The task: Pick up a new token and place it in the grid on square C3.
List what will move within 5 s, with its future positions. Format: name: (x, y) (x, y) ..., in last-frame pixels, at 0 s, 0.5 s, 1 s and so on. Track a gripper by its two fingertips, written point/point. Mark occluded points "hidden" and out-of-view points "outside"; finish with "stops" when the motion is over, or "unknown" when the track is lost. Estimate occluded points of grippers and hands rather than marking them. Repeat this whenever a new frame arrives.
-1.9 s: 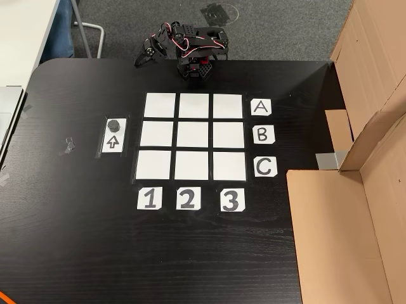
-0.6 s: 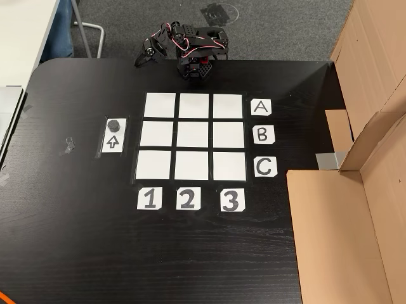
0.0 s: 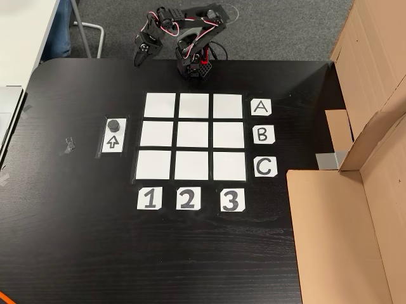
gripper: (136, 67)/(136, 67) (134, 62)/(125, 61) (113, 65)/(102, 64) (100, 78)/(82, 78) (110, 94)/(92, 98) (111, 103)/(92, 108) (117, 111)/(96, 118) (120, 117)/(99, 124) (122, 120)/(102, 128) (123, 121)/(103, 129) (122, 122)/(114, 125)

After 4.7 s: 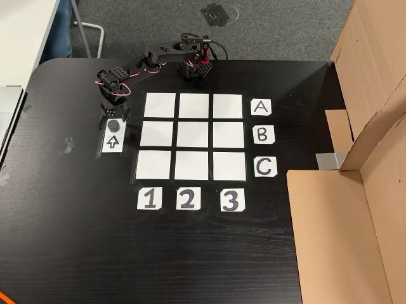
dark octagonal token: (114, 125) (114, 123) (114, 121) (128, 123) (150, 128) (181, 128) (206, 126) (218, 131) (220, 144) (221, 151) (223, 154)
gripper: (123, 121)/(103, 129) (122, 122)/(114, 125) (116, 119)/(108, 122) (126, 121)/(119, 125) (154, 126)/(148, 131) (182, 126)/(179, 132) (207, 122)/(207, 128) (218, 129)/(217, 135) (220, 141)/(220, 148) (221, 148)/(221, 155) (222, 152)/(222, 159)

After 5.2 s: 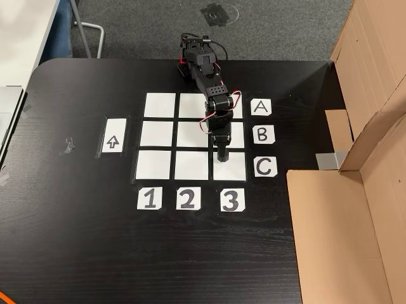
gripper: (223, 152)/(223, 159) (226, 152)/(226, 161) (226, 150)/(226, 166) (212, 134)/(209, 148) (161, 103)/(148, 103) (124, 61)/(115, 54) (122, 40)/(122, 39) (125, 46)/(125, 46) (122, 54)/(122, 54) (123, 55)/(123, 55) (126, 57)/(126, 57)

